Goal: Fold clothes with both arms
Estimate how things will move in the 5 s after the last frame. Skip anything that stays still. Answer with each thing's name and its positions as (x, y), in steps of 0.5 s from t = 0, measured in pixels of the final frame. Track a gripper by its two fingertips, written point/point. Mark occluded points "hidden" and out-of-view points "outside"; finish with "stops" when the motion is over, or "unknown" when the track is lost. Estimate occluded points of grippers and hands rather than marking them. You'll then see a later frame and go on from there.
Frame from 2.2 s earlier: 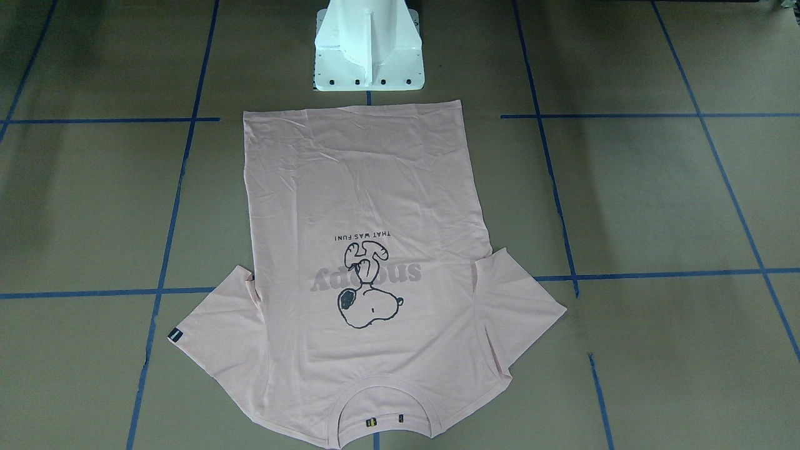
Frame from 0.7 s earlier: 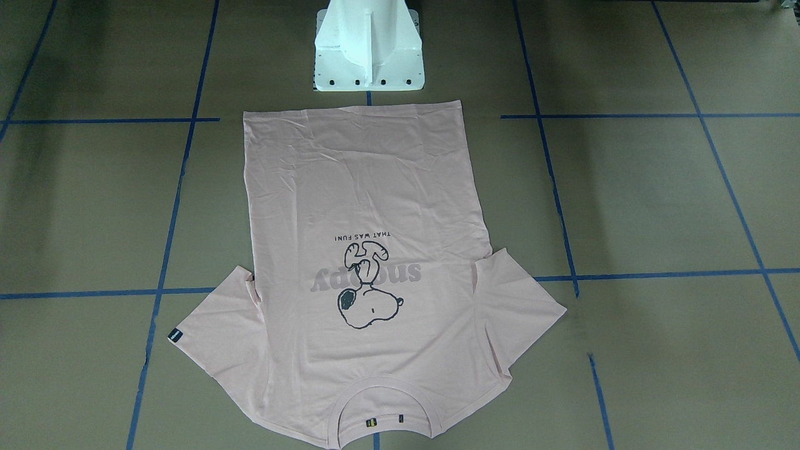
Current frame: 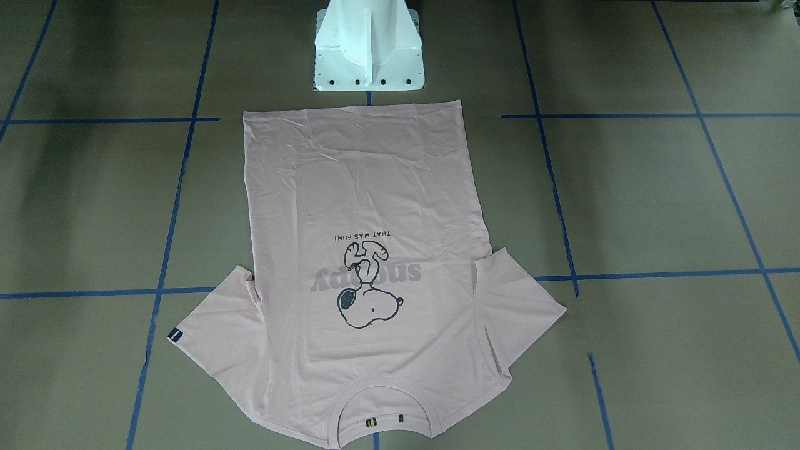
robot's right gripper: outside (75, 307)/(17, 316) (167, 342)/(122, 345) (194, 337)/(156, 339) (192, 338)/(159, 340) (192, 338)/(159, 339) (191, 337)/(163, 339) (181, 339)/(180, 339) (204, 340)/(203, 340) (276, 323)/(275, 323) (306, 320)/(292, 318)

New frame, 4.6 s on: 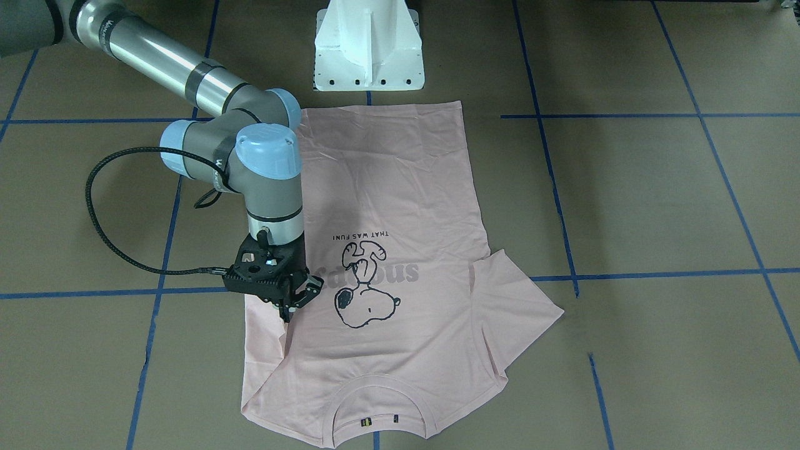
robot's left gripper: outside outside outside outside/(760, 236) (734, 275)/(682, 255) (604, 286)/(568, 281) (566, 305)/(544, 305) (569, 311)/(549, 311) stops
robot's right gripper: (287, 320)/(286, 320) (312, 322)/(289, 318) (308, 330)/(255, 328) (174, 328)/(113, 343) outside outside stops

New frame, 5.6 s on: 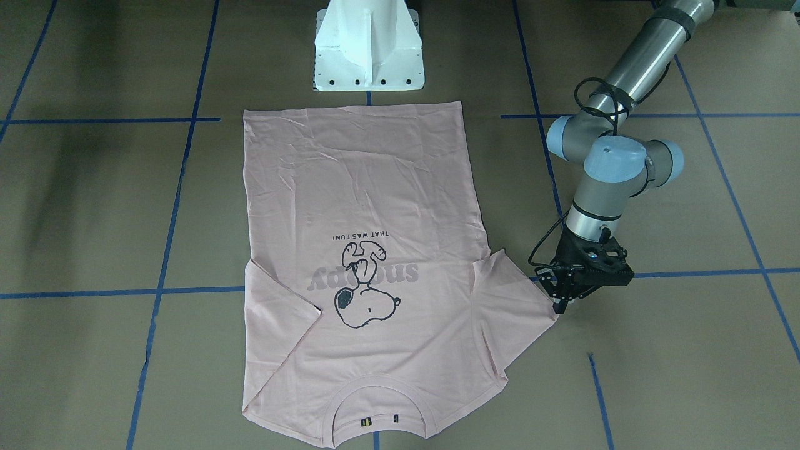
robot's left gripper: (557, 313)/(557, 313) (537, 297)/(536, 297) (473, 295)/(473, 295) (446, 319)/(446, 319) (457, 309)/(422, 310) (472, 240)/(423, 231) (460, 160)/(416, 145) (460, 126)/(420, 116) (470, 113)/(443, 110) (468, 109)/(450, 107) (465, 109)/(453, 109)
robot's right gripper: outside outside outside outside outside (55, 221)/outside (162, 136)/(114, 145) (226, 108)/(183, 111) (252, 95)/(212, 98) stops

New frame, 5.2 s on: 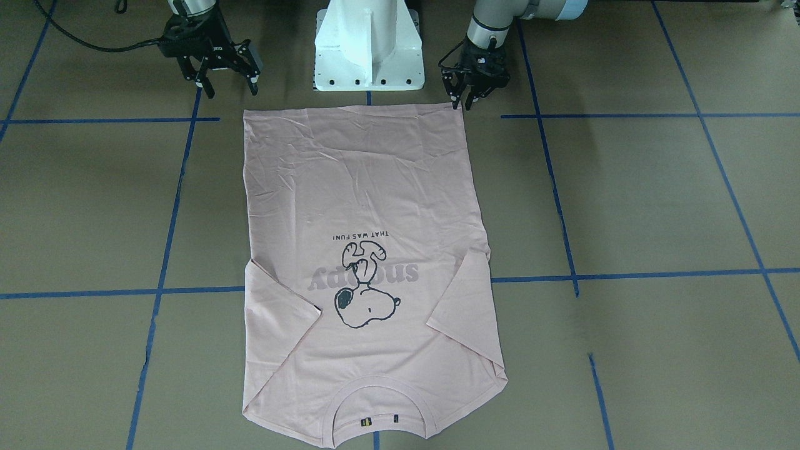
robot's left gripper: (465, 110)/(453, 109) (464, 110)/(452, 109) (462, 107)/(450, 106) (457, 106)/(454, 106) (455, 105)/(454, 105) (451, 103)/(450, 103) stops
robot's right gripper: (255, 95)/(215, 98) (255, 95)/(215, 98) (255, 96)/(215, 99) (255, 97)/(215, 100) (269, 103)/(230, 106) (279, 124)/(252, 125) (264, 128)/(236, 128) (260, 128)/(236, 128) (262, 124)/(240, 123) (261, 122)/(245, 122) (250, 123)/(250, 123)

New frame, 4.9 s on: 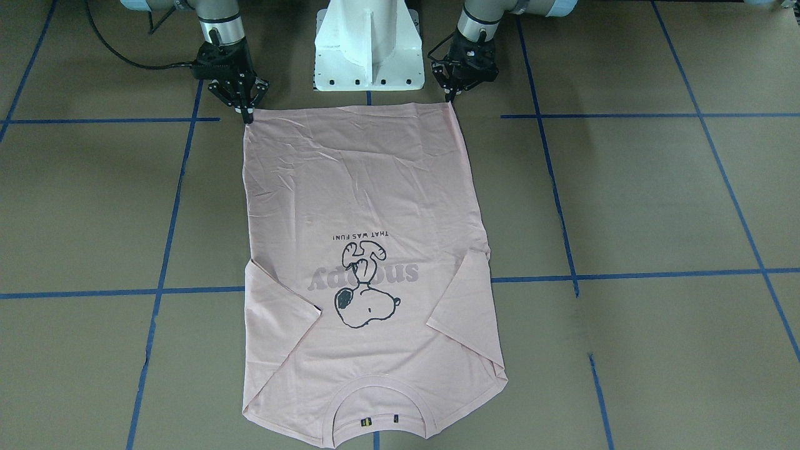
pink Snoopy T-shirt: (366, 274) (362, 265) (354, 208) (352, 186) (353, 214) (352, 245) (354, 254) stops
robot's left gripper: (447, 102)/(447, 102) (445, 95)/(444, 95) (460, 31)/(459, 31) (467, 8)/(467, 8) (483, 89)/(482, 89) (494, 177)/(493, 177) (494, 253)/(493, 252) (525, 307)/(494, 302) (540, 288)/(490, 277) (519, 221)/(475, 211) (481, 190)/(456, 186)
robot's right gripper: (250, 123)/(250, 123) (245, 112)/(245, 112) (219, 38)/(219, 38) (204, 16)/(203, 16) (238, 84)/(238, 84) (234, 173)/(234, 173) (239, 256)/(239, 256) (247, 333)/(219, 333) (236, 318)/(181, 322) (224, 302)/(169, 306) (223, 301)/(169, 306)

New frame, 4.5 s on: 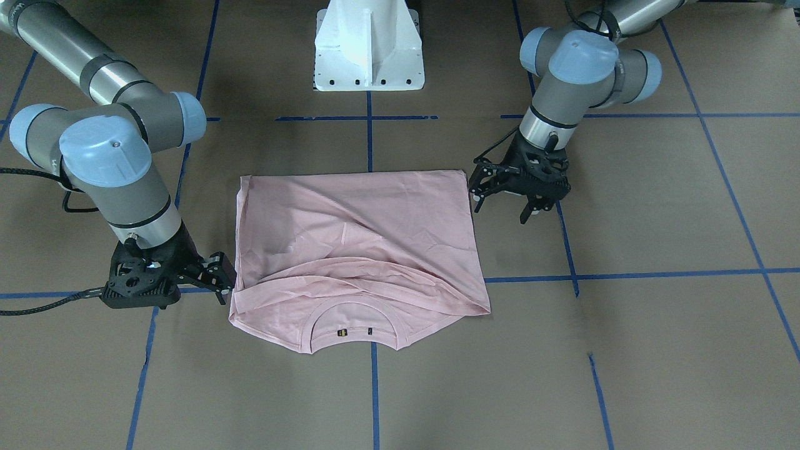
pink Snoopy T-shirt: (356, 255) (356, 255) (356, 255) (356, 255) (356, 255) (358, 256) (361, 257) (365, 258) (402, 275) (455, 300) (472, 313)
robot's left gripper: (520, 223)/(476, 212) (482, 191)/(457, 187) (471, 180)/(448, 177) (466, 178)/(449, 175) (465, 178)/(447, 175) (465, 179)/(447, 176) (459, 179)/(453, 178) (464, 183)/(464, 183) (526, 231)/(526, 231) (597, 335)/(597, 335) (616, 402)/(613, 401)
robot's right gripper: (224, 302)/(169, 306) (223, 301)/(169, 306) (223, 302)/(168, 306) (223, 302)/(168, 306) (222, 302)/(167, 306) (222, 302)/(167, 306) (221, 302)/(166, 306) (221, 302)/(166, 306) (224, 301)/(169, 306) (233, 299)/(178, 304) (243, 294)/(188, 299)

